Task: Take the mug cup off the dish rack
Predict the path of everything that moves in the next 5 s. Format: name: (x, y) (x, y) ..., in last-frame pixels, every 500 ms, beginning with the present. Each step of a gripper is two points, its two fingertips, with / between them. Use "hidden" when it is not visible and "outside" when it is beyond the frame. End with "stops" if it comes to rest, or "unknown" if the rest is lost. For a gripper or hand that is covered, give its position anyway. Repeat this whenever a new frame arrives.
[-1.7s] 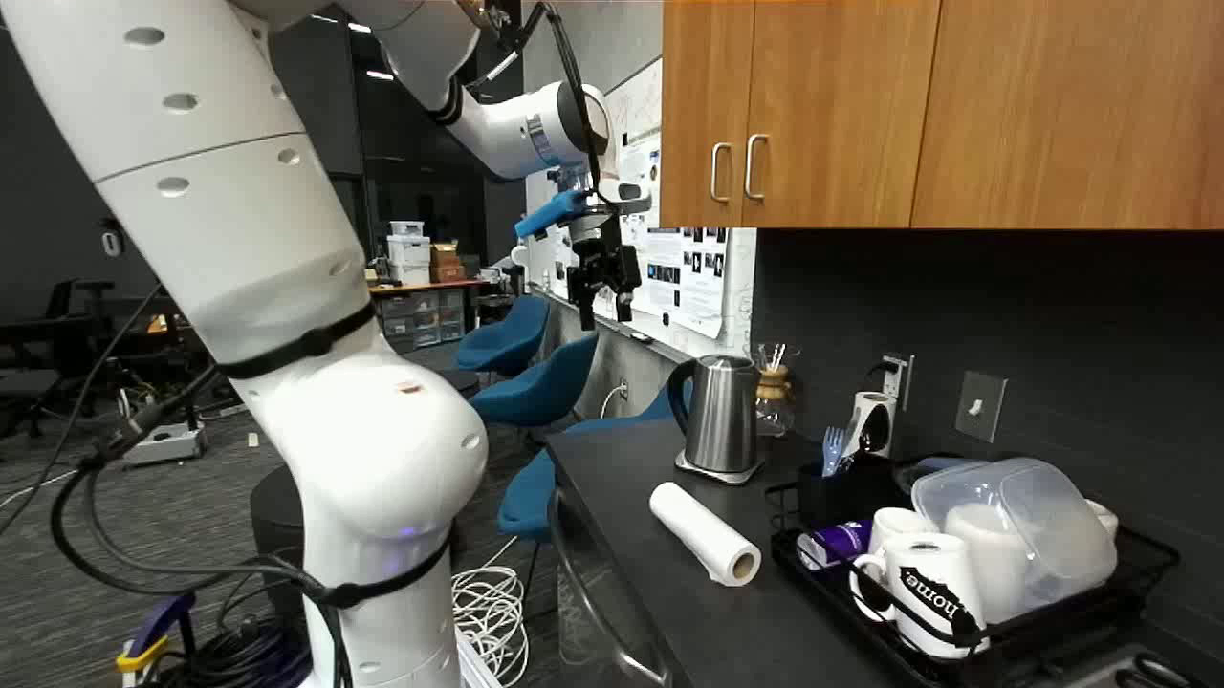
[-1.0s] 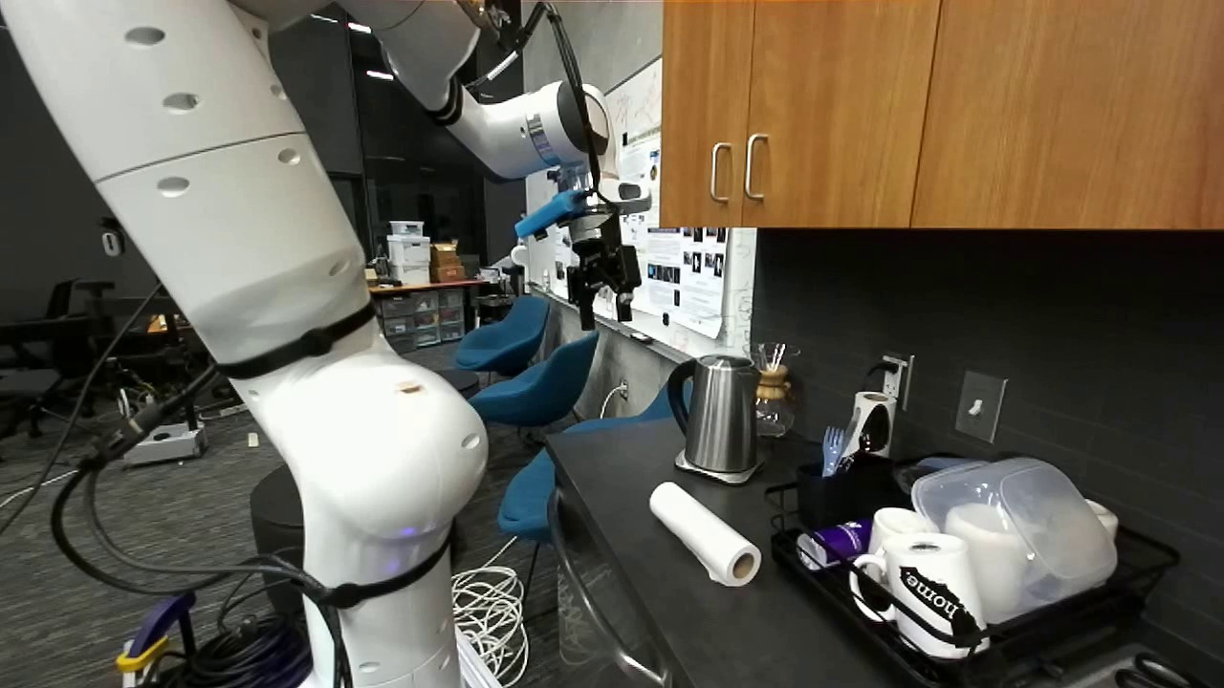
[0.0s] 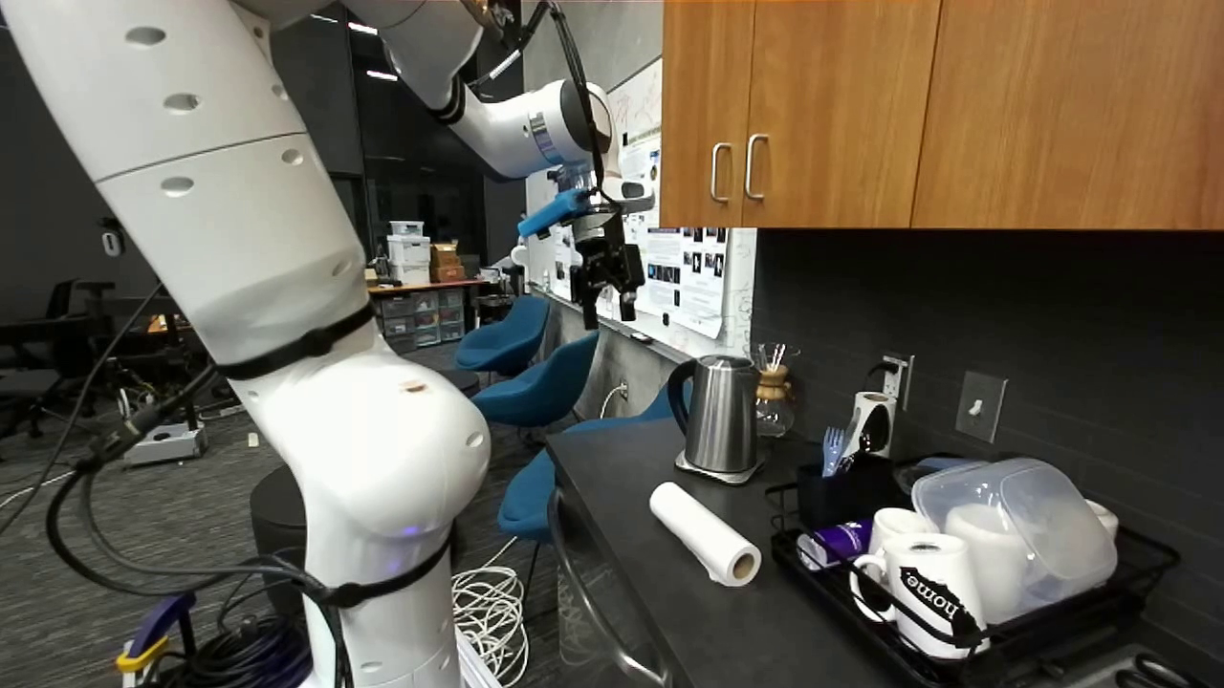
gripper: (629, 324)/(594, 331) (650, 335)/(613, 346) (656, 372)/(619, 381) (668, 390)/(630, 396) (674, 406)/(637, 410) (674, 407)/(636, 411) (672, 407)/(638, 408) (692, 435)/(662, 436) (717, 462)/(688, 463) (756, 483)/(729, 487) (789, 477)/(762, 486)

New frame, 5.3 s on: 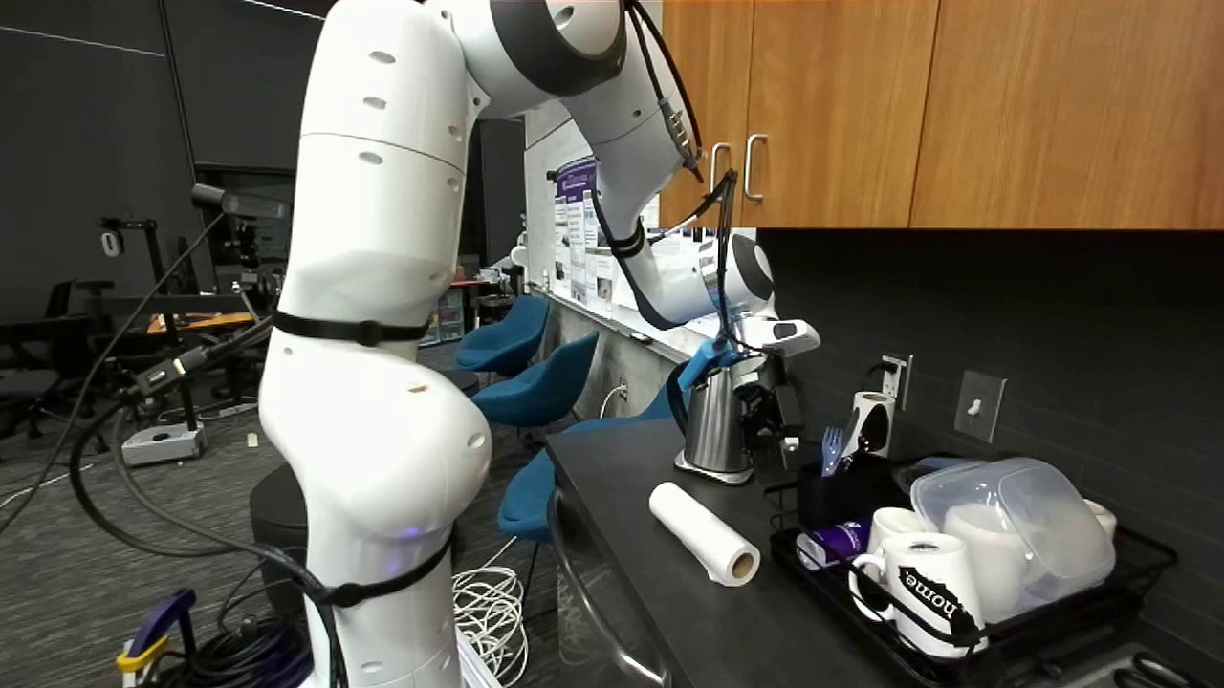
gripper: (793, 473)/(766, 483) (791, 470)/(763, 481) (791, 470)/(763, 481) (791, 470)/(763, 481) (801, 462)/(774, 473) (805, 471)/(779, 482) (818, 481)/(794, 492) (842, 465)/(816, 480) (846, 461)/(820, 476) (848, 469)/(825, 485) (852, 499)/(832, 518)

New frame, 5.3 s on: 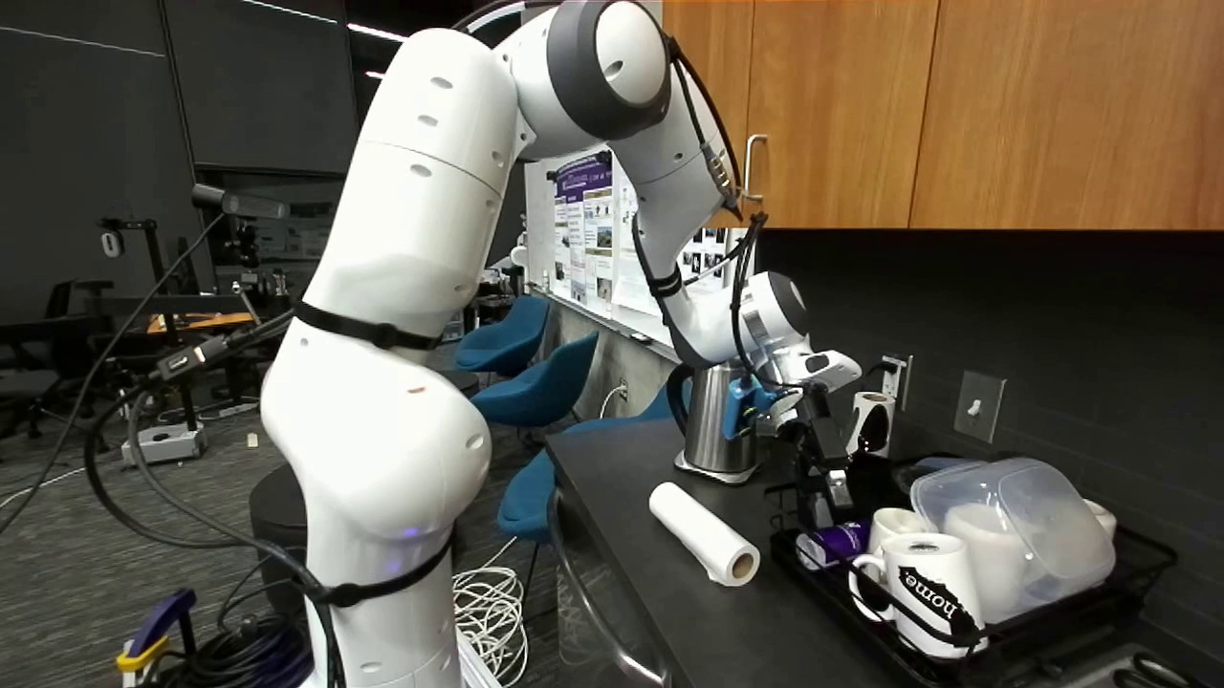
gripper: (846, 509)/(827, 527) (842, 514)/(827, 531) (844, 522)/(831, 540) (843, 522)/(830, 540) (845, 529)/(832, 546) (862, 548)/(851, 564) (878, 581)/(869, 596) stops

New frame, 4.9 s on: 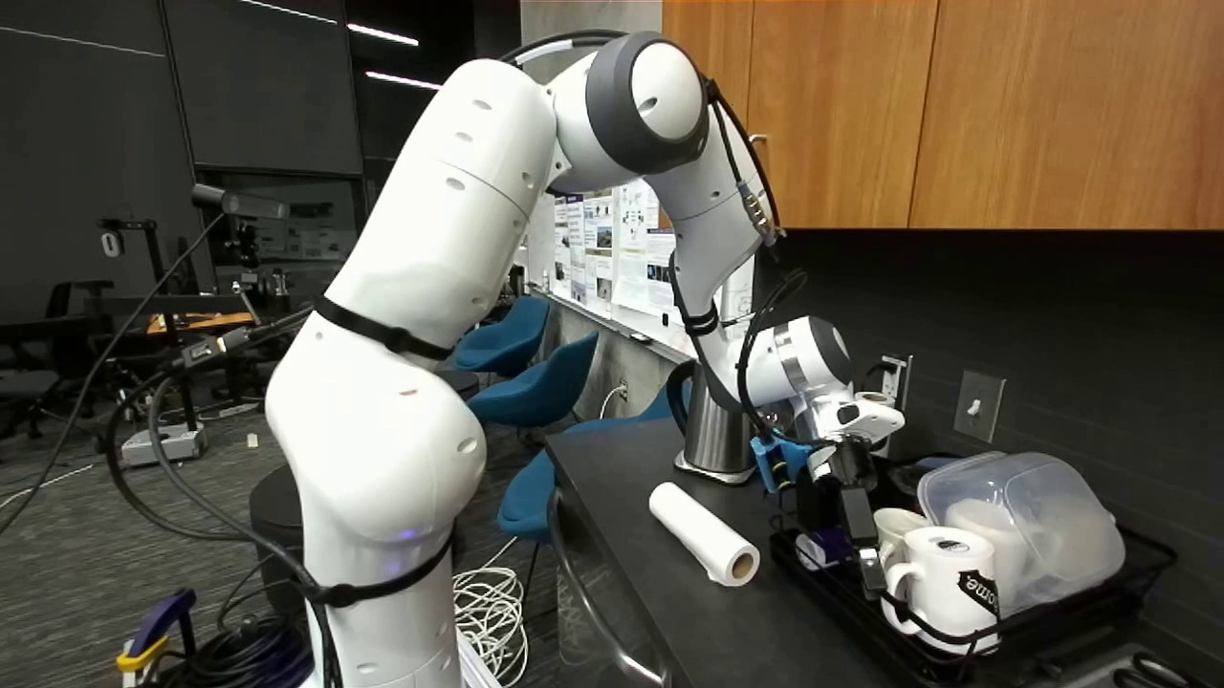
white mug with black home logo: (947, 592) (947, 592) (947, 592) (947, 592) (947, 592) (949, 592) (951, 592) (955, 589) (963, 581) stops
gripper: (879, 590)/(878, 600) (887, 574)/(886, 592) (890, 573)/(889, 591) (890, 576)/(888, 593) (896, 585)/(891, 599) (912, 603)/(903, 612) (915, 610)/(911, 617) (920, 609)/(920, 613) (923, 602)/(926, 605) (929, 591)/(934, 595) (926, 580)/(933, 584)

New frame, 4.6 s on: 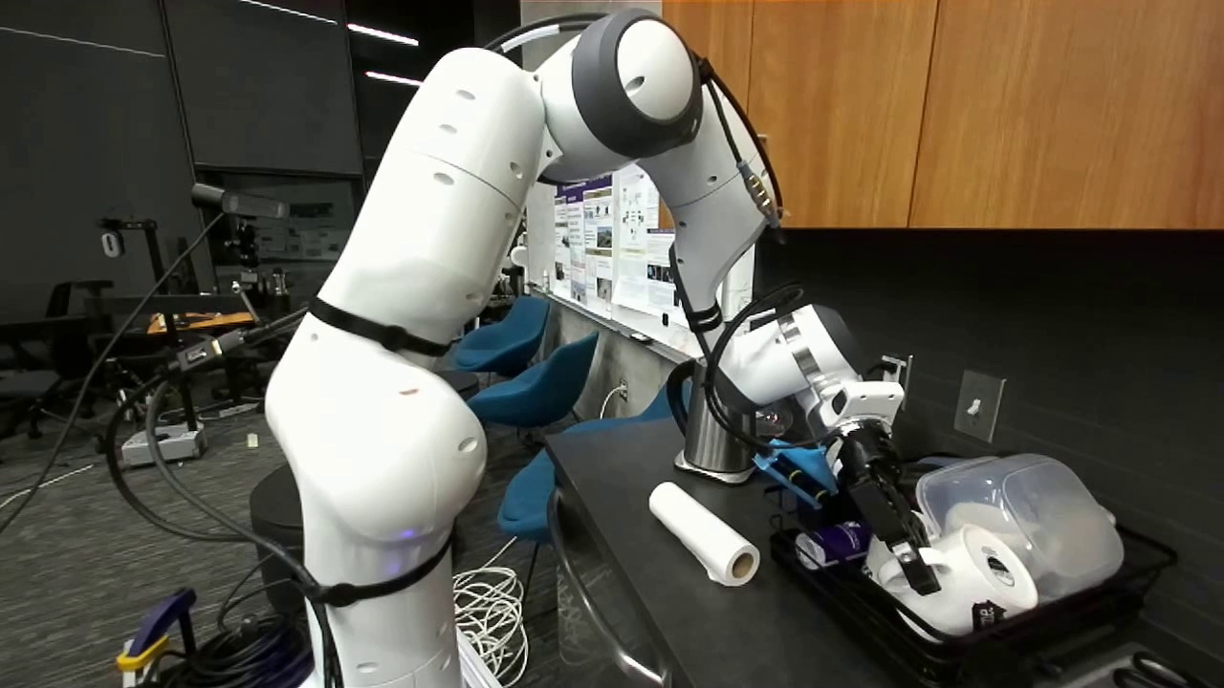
white mug with black home logo: (966, 581) (971, 576) (973, 571) (975, 566) (943, 547) (905, 520) (867, 509) (828, 498) (794, 503) (771, 520) (753, 539)
gripper: (928, 589)/(933, 593) (927, 576)/(934, 581) (930, 556)/(938, 562) (926, 538)/(934, 544) (898, 516)/(906, 522) (862, 484)/(870, 491) (822, 469)/(830, 476) (786, 457)/(793, 464) (757, 460)/(763, 468) (737, 495)/(741, 500) (735, 510)/(739, 515)

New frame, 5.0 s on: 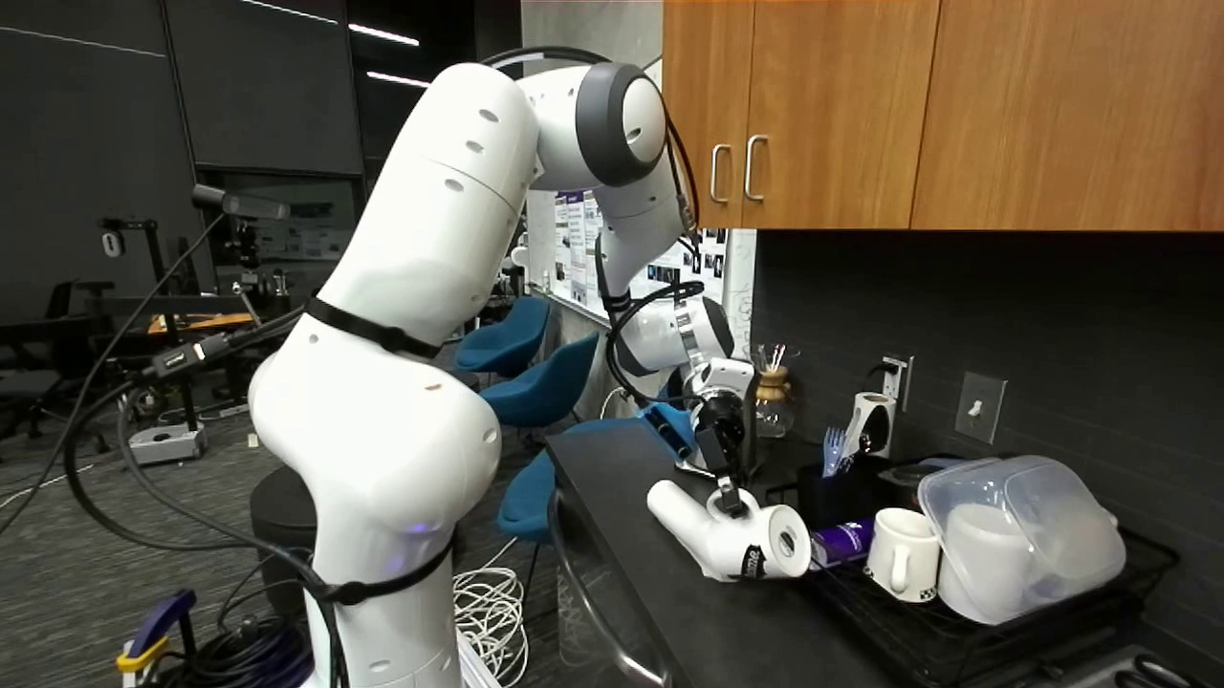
white mug with black home logo: (753, 539) (760, 553) (766, 568) (770, 580) (766, 587) (764, 592) (770, 588) stops
gripper: (735, 510)/(739, 515) (747, 534)/(750, 538) (755, 547)/(758, 552) (763, 552)/(765, 557) (769, 557)/(771, 561) (775, 559)/(780, 572) (776, 544)/(784, 574) (783, 527)/(791, 557) (783, 505)/(789, 533) (782, 501)/(789, 528) (821, 481)/(836, 498)

